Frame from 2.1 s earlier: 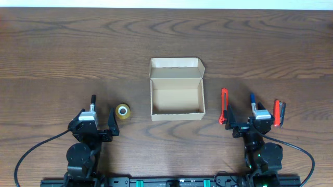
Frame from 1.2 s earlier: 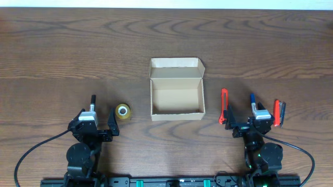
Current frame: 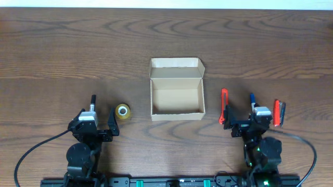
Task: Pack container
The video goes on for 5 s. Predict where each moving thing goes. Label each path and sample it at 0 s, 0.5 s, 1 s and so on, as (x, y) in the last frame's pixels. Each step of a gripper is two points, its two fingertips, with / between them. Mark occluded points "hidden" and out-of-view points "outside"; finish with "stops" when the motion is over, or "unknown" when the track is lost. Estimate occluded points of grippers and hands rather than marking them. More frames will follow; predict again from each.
red utility knife: (224, 106) (224, 106) (224, 106) (224, 106) (224, 106) (224, 106) (224, 106) (227, 107) (222, 106) (204, 102) (187, 97)
robot's right gripper: (228, 106)/(254, 104) (225, 85)/(250, 85) (218, 102)/(243, 102) (210, 110)/(234, 111) (208, 102)/(232, 103) (214, 104)/(237, 106) (216, 104)/(239, 106) (226, 102)/(226, 103) (224, 104)/(224, 104) (196, 90)/(196, 90) (173, 101)/(173, 100)

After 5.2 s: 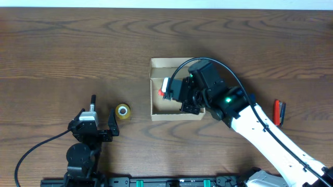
red utility knife: (180, 96) (179, 101) (178, 107) stops
blue-capped marker: (254, 111) (254, 111) (254, 111) hidden (254, 111) (254, 111) (254, 111) (254, 111) (253, 110) (245, 102) (188, 84)
robot's right gripper: (174, 95)/(174, 94) (173, 98)/(173, 98) (174, 108)/(175, 101) (171, 104)/(175, 91) (240, 67)/(266, 66) (252, 103)/(277, 110) (247, 108)/(272, 112) (243, 111)/(263, 113) (252, 111)/(253, 112) (243, 102)/(243, 102) (183, 71)/(183, 71)

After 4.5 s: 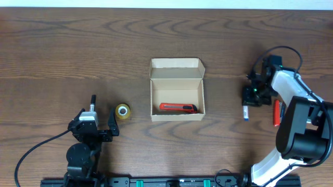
blue-capped marker: (245, 102) (188, 84) (180, 88) (179, 97) stops
robot's right gripper: (243, 102)/(243, 102) (183, 71)/(183, 71) (177, 90)/(177, 90) (179, 97)/(179, 97) (180, 102)/(179, 98) (178, 91)/(180, 84) (248, 59)/(277, 54) (275, 100)/(297, 107) (281, 100)/(307, 113) (277, 101)/(302, 114) (271, 105)/(292, 117)

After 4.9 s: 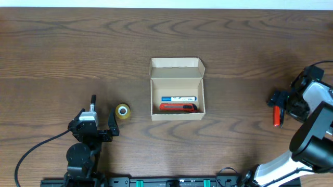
blue-capped marker: (179, 99) (179, 98) (179, 98) (179, 98) (179, 99) (179, 99) (179, 99) (179, 99) hidden (179, 90) (179, 90)
red stapler: (279, 113) (277, 112) (275, 111) (266, 97) (234, 90) (196, 88) (181, 91) (180, 97) stops
robot's left gripper: (86, 109)/(113, 109) (86, 109)/(113, 109) (86, 109)/(113, 109) (86, 109)/(113, 109) (86, 109)/(113, 109) (86, 109)/(113, 109) (86, 109)/(113, 109) (86, 109)/(113, 109) (86, 109)/(113, 109) (86, 110)/(112, 109) (83, 78)/(113, 76)
robot's right gripper: (271, 106)/(294, 117) (273, 108)/(280, 111) (275, 108)/(276, 108) (264, 99)/(265, 100) (216, 69)/(217, 68) (181, 83)/(181, 82) (177, 96)/(177, 95) (176, 102)/(176, 97) (176, 102)/(176, 90) (203, 74)/(223, 54) (242, 63)/(268, 55)

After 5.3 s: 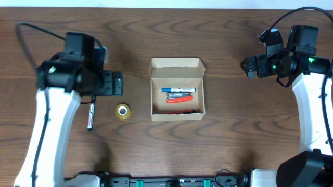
robot's left gripper: (95, 85)/(122, 85) (114, 100)/(138, 104) (118, 109)/(141, 113) (123, 112)/(145, 116) (126, 113)/(145, 117) (127, 113)/(138, 115) (123, 112)/(128, 113) (122, 117)/(123, 117) (141, 77)/(142, 77) (185, 91)/(185, 92) (179, 100)/(180, 101)

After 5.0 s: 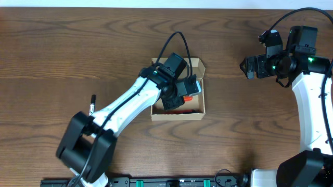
black-capped marker: (92, 112) (92, 112) (92, 112) (92, 112) (92, 112) (92, 112) (93, 112) (96, 113) (117, 89) hidden (180, 107)
robot's left gripper: (179, 100)/(180, 101) (172, 94)/(178, 113) (160, 81)/(173, 101) (76, 69)/(104, 73) (79, 103)/(103, 101) (84, 115)/(107, 113) (88, 113)/(104, 111) (96, 114)/(97, 113) (117, 91)/(117, 91) (179, 95)/(179, 96) (180, 105)/(180, 106)

